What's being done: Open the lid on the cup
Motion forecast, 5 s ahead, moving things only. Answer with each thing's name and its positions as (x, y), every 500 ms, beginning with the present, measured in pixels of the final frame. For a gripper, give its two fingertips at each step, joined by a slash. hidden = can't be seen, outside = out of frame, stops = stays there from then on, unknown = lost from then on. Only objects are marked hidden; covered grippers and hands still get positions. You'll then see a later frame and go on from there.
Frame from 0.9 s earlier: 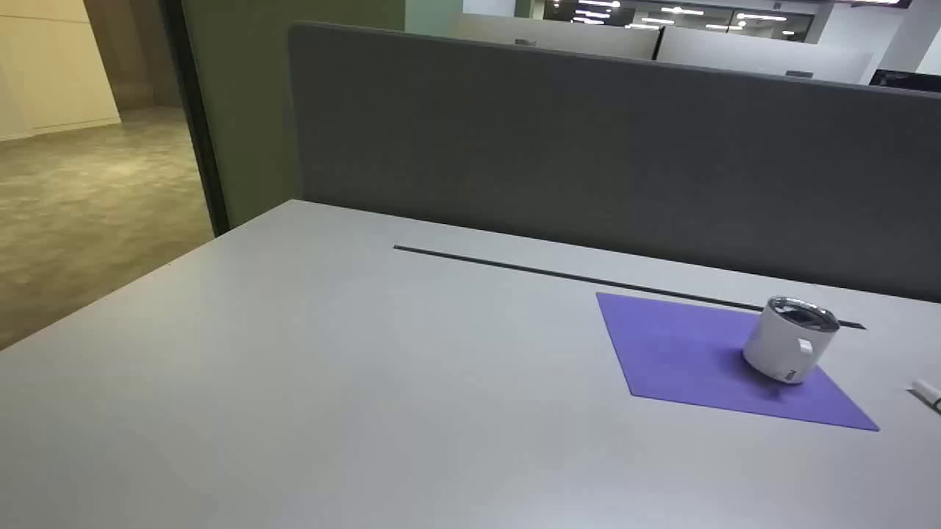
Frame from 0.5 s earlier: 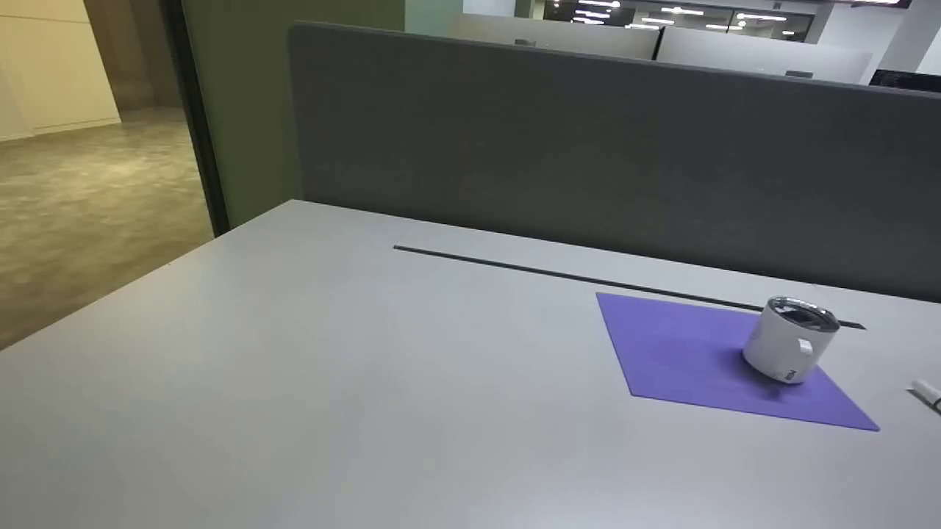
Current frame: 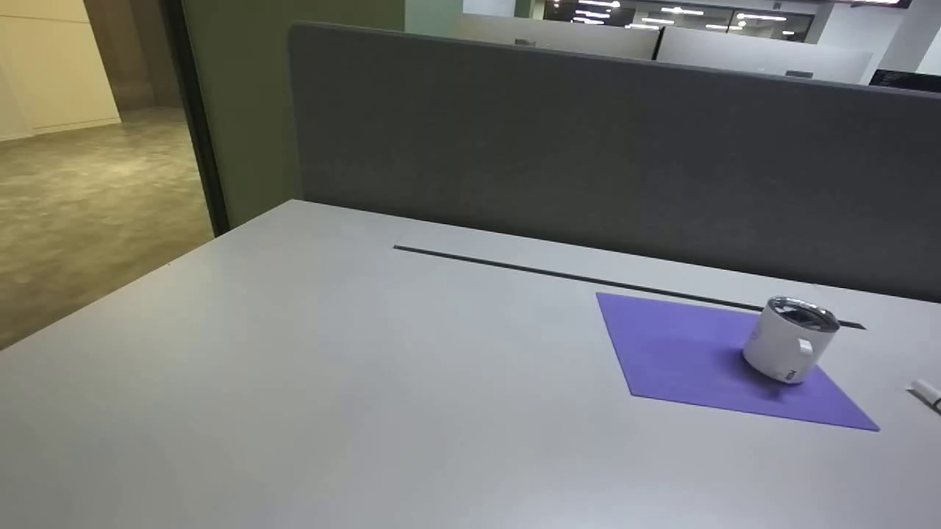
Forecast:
black robot gripper: outside outside outside (847, 266)/(856, 267) (845, 266)/(856, 267) (832, 281)/(841, 283) (820, 290)/(829, 292) (809, 298)/(818, 301) (799, 306)/(808, 309) (793, 313)/(800, 314) (789, 313)/(796, 315)

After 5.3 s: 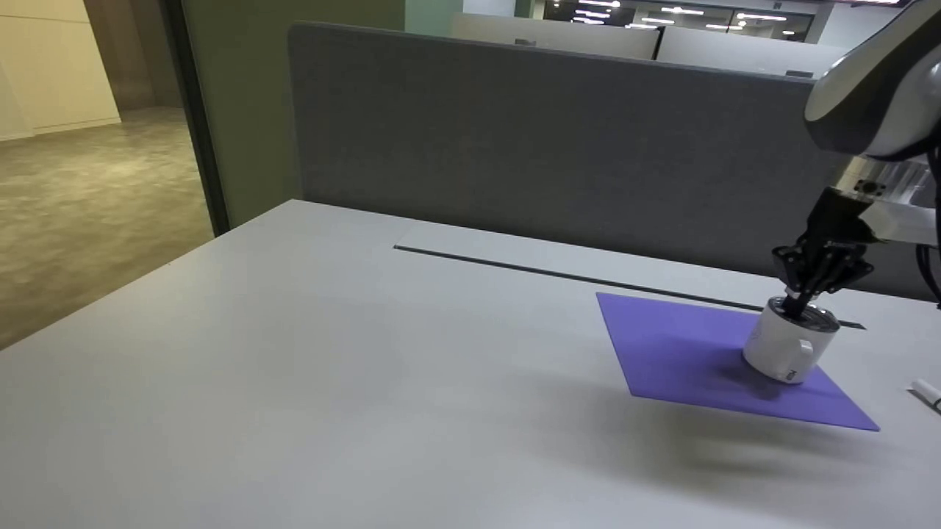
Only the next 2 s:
black robot gripper: (787, 313)/(794, 316) (799, 267)/(806, 270) (821, 222)/(829, 225) (824, 223)/(842, 226) (826, 214)/(875, 220)

